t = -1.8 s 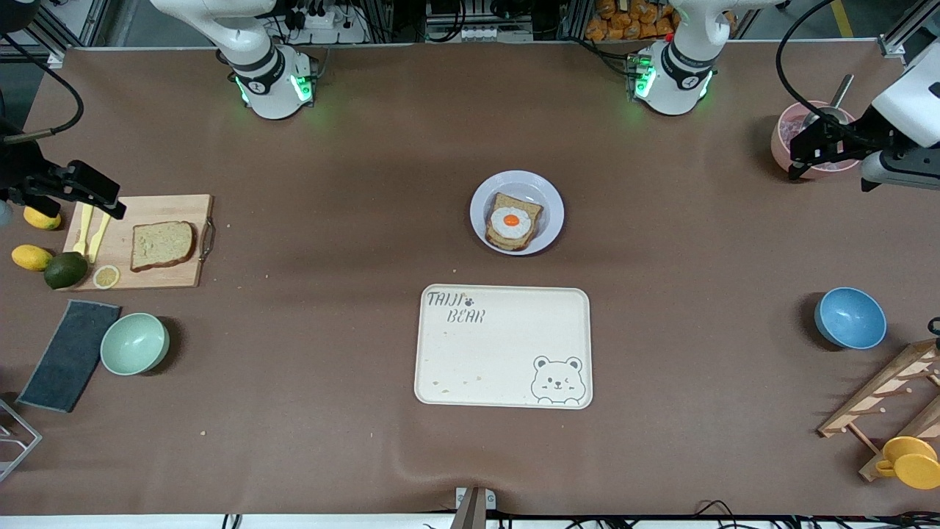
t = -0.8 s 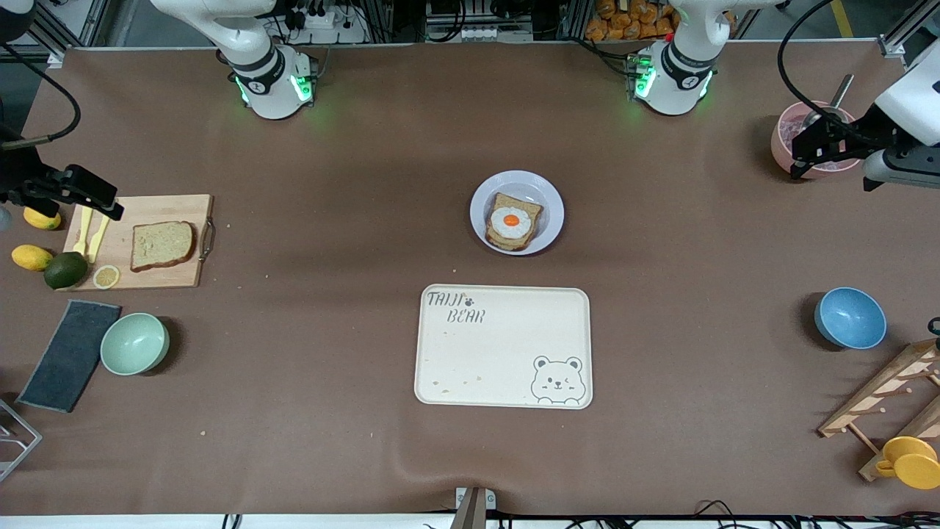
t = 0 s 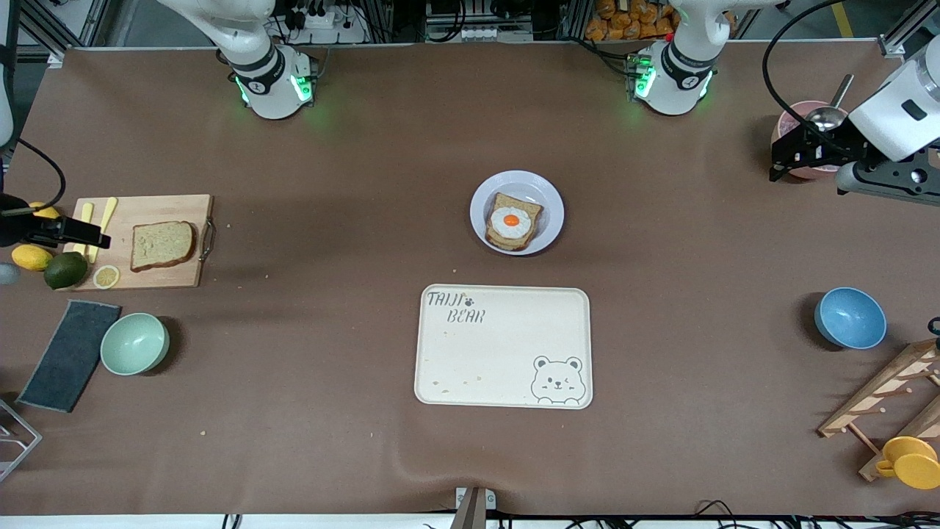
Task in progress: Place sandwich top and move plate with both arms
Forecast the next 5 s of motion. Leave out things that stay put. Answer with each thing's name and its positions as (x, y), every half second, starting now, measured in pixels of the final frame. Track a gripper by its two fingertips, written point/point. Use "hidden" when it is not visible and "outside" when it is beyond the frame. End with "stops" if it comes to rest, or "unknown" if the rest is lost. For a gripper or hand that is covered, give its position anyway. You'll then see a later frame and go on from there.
plain bread slice: (163, 245) (163, 245) (163, 245) (163, 245) (163, 245) (163, 245) (164, 245) (178, 248) (211, 246) (283, 241) (349, 235)
robot's left gripper: (774, 176)/(836, 188) (779, 176)/(841, 188) (782, 176)/(844, 187) (784, 176)/(846, 187) (788, 177)/(850, 187) stops
robot's right gripper: (59, 242)/(107, 243) (77, 249)/(117, 247) (89, 253)/(125, 251) (100, 253)/(128, 250) (112, 257)/(136, 253) (127, 256)/(143, 251) (137, 253)/(141, 252) (151, 257)/(154, 256) (180, 254)/(183, 253) (257, 252)/(260, 251) (327, 243)/(330, 242)

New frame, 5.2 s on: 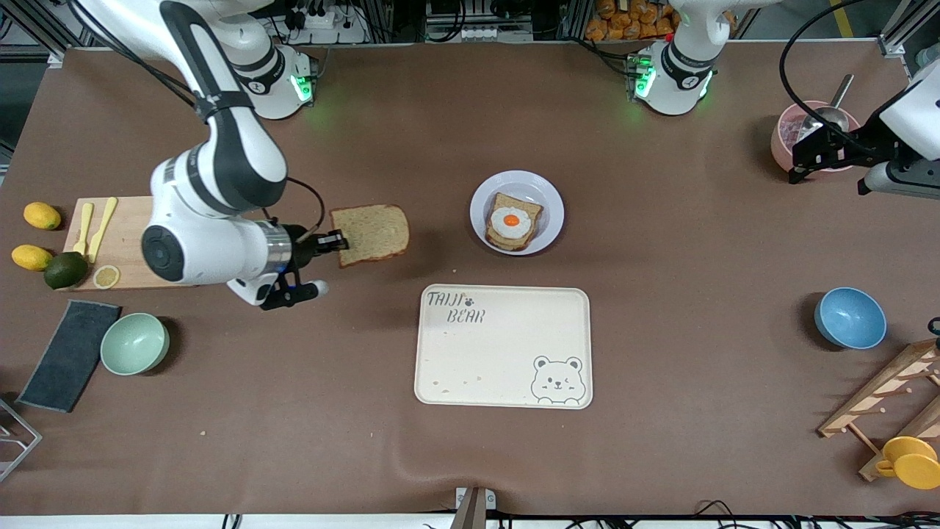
plain bread slice: (369, 234) (442, 231) (494, 219) (515, 215) stops
robot's left gripper: (793, 179)/(856, 189) (792, 179)/(855, 189) (791, 179)/(854, 189) (791, 180)/(853, 190) (787, 181)/(849, 191) (783, 184)/(844, 194) (773, 185)/(830, 196) (745, 210)/(786, 225) (701, 220)/(727, 239) (663, 220)/(682, 239) (619, 223)/(635, 240)
robot's right gripper: (341, 244)/(345, 243) (416, 236)/(419, 236) (471, 222)/(475, 221) (488, 218)/(491, 218) (492, 213)/(496, 213) (481, 216)/(499, 216) (462, 223)/(499, 225) (360, 240)/(399, 251) (251, 272)/(293, 274) (178, 289)/(221, 284) (126, 298)/(175, 286)

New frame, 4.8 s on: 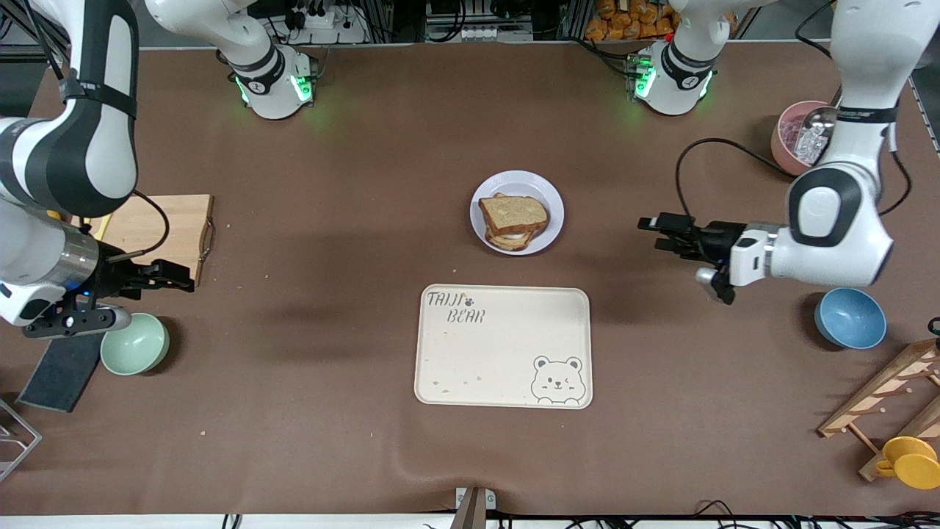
robot's left gripper: (638, 224)/(654, 242) (593, 218)/(610, 234) (578, 212)/(591, 229) (563, 210)/(575, 229) (559, 211)/(568, 230) (557, 202)/(565, 222) (551, 198)/(557, 219) (545, 200)/(549, 214) (545, 207)/(546, 208) (549, 207)/(549, 208) (557, 215)/(557, 216)
robot's right gripper: (141, 294)/(190, 287) (92, 302)/(142, 286) (129, 289)/(178, 279) (116, 246)/(169, 244) (103, 239)/(158, 239) (100, 234)/(155, 234) (74, 229)/(133, 230) (75, 225)/(133, 228) (73, 225)/(131, 228) (65, 224)/(122, 230) (66, 225)/(123, 231)

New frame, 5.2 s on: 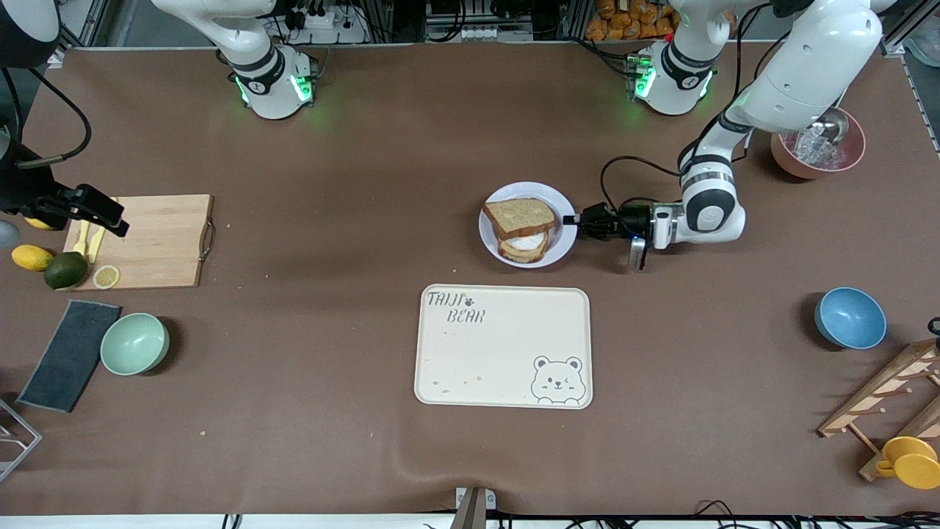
plain bread slice: (520, 217) (535, 247) (569, 281) (559, 320) (525, 344) (512, 351) stops
round white plate: (527, 225) (544, 253) (579, 286) (569, 320) (535, 343) (522, 352) stops
toast with fried egg: (524, 237) (544, 268) (581, 302) (575, 337) (545, 360) (532, 369) (532, 371) stops
robot's left gripper: (563, 221)/(563, 222) (582, 245)/(582, 246) (614, 271)/(614, 271) (602, 299)/(602, 300) (563, 323)/(563, 323) (550, 326)/(550, 326) (552, 327)/(553, 329) (560, 327)/(561, 332) (573, 335)/(573, 336) (590, 337)/(599, 336) (623, 341)/(645, 343)

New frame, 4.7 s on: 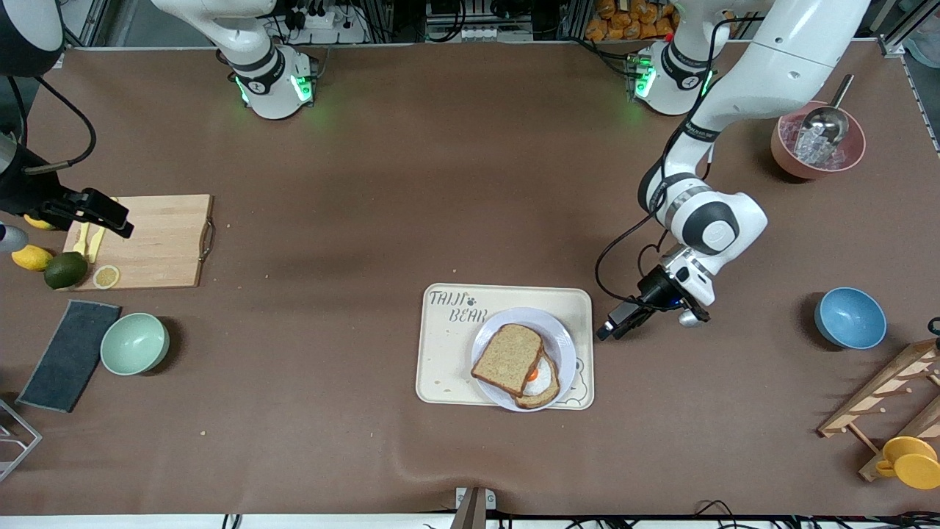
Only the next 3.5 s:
robot's left gripper: (601, 338)/(615, 337) (640, 346)/(666, 350) (675, 356)/(708, 362) (731, 323)/(775, 330) (785, 259)/(842, 262) (792, 162)/(857, 164) (803, 168)/(870, 165) (800, 171)/(867, 171)

